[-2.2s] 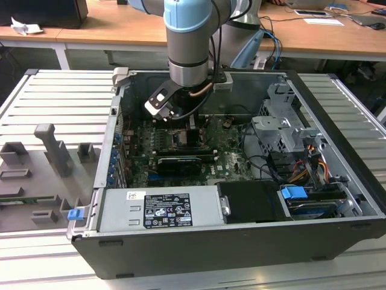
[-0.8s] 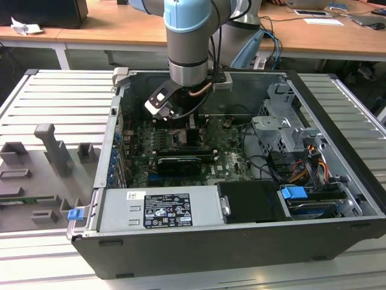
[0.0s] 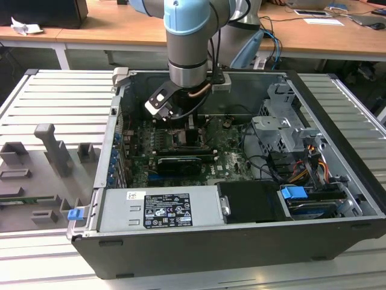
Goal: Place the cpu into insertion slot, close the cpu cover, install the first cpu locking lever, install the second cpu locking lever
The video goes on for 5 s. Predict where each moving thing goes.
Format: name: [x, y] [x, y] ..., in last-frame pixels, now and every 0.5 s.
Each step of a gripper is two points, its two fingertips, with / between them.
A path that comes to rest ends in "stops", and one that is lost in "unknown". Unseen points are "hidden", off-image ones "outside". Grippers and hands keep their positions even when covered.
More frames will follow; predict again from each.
gripper: [192, 148]/[190, 135] [192, 148]/[190, 136] [192, 149]/[190, 134] [192, 148]/[190, 134] [192, 146]/[190, 131] [192, 144]/[190, 133] [191, 140]/[191, 136] [191, 137]/[191, 137] stops

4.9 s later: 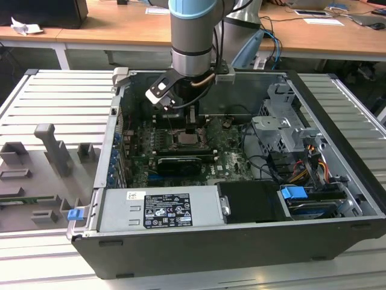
gripper: [191, 135]/[191, 135] [191, 133]/[191, 132] [191, 131]/[191, 130] [191, 128]/[191, 128] stops

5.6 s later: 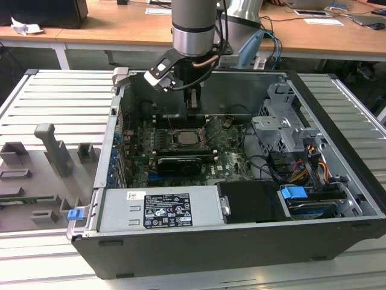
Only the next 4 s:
gripper: [192, 123]/[192, 123] [193, 121]/[193, 121] [196, 121]/[196, 121] [197, 121]/[197, 121] [204, 120]/[204, 120] [209, 120]/[209, 119] [213, 120]/[213, 119] [216, 119]/[216, 119] [219, 119]/[219, 119]

